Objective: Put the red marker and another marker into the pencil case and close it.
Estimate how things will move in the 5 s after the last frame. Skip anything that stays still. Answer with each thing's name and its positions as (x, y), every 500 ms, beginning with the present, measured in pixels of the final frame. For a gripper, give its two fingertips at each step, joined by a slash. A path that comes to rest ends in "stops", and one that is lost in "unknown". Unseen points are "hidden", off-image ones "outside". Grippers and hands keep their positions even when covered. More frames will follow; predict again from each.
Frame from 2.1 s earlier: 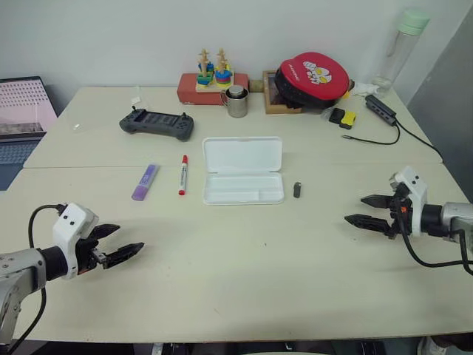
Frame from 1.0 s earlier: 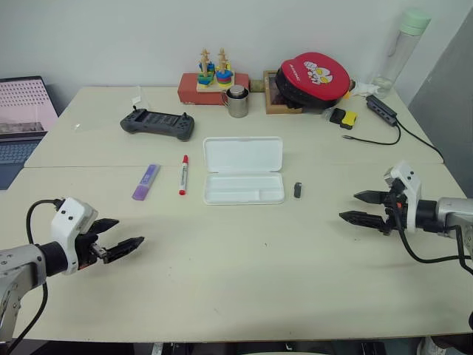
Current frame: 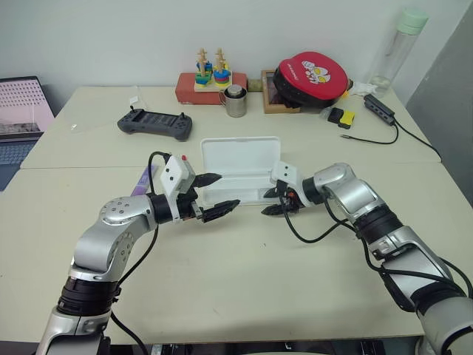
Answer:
translucent white pencil case: (242, 171) (245, 172) (236, 198) (236, 204) stops
red and white marker: (183, 175) (183, 175) (183, 175) (183, 175) (183, 175) (183, 175) (182, 175) (180, 165) (186, 120) (236, 208) (239, 212)
left gripper: (222, 176)/(240, 200) (214, 183)/(232, 206) (188, 198)/(208, 222) (147, 199)/(173, 211) (146, 188)/(176, 193) (163, 179)/(188, 185) (174, 177)/(191, 183) (177, 169)/(185, 171) (180, 122)/(189, 126) (229, 205)/(231, 214) (234, 207)/(236, 216)
right gripper: (262, 197)/(261, 212) (261, 202)/(260, 207) (260, 229)/(260, 233) (255, 226)/(257, 246) (247, 157)/(241, 191) (247, 137)/(238, 171) (247, 132)/(237, 166) (252, 127)/(241, 160) (265, 112)/(253, 146) (276, 134)/(268, 172) (271, 158)/(266, 195)

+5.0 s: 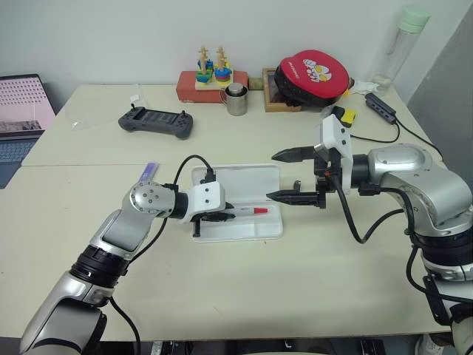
purple highlighter marker: (145, 182) (145, 182) (145, 182) (145, 182) (144, 181) (183, 192) (234, 213) (222, 230) stops
left gripper: (234, 207)/(236, 216) (178, 174)/(195, 182) (123, 151)/(154, 154) (129, 185)/(155, 187) (134, 185)/(149, 187) (173, 194)/(183, 201) (223, 209)/(227, 224) (213, 223)/(215, 241) (222, 205)/(227, 232) (243, 155)/(259, 184) (252, 159)/(267, 188)
right gripper: (271, 158)/(266, 195) (263, 147)/(256, 184) (254, 135)/(245, 171) (251, 132)/(242, 168) (251, 132)/(241, 168) (259, 133)/(250, 171) (269, 138)/(263, 177) (267, 150)/(261, 189) (275, 157)/(267, 190) (305, 171)/(290, 186) (294, 186)/(283, 194)

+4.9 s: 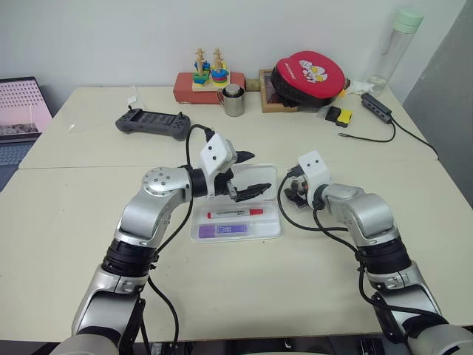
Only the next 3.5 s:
translucent white pencil case: (236, 204) (236, 204) (236, 204) (236, 204) (236, 204) (236, 206) (233, 217) (234, 222)
small dark USB drive: (294, 189) (281, 202) (267, 216) (268, 223) (262, 228) (262, 228) (262, 228) hidden
left gripper: (255, 155)/(271, 185) (239, 171)/(250, 202) (222, 188)/(230, 220) (221, 192)/(228, 225) (207, 186)/(221, 214) (187, 174)/(208, 194) (187, 180)/(206, 203) (193, 201)/(208, 229)
right gripper: (297, 183)/(285, 191) (281, 198)/(274, 205) (264, 213)/(262, 218) (264, 220)/(263, 226) (263, 188)/(256, 210) (260, 146)/(257, 149) (252, 186)/(250, 190) (257, 214)/(257, 218)

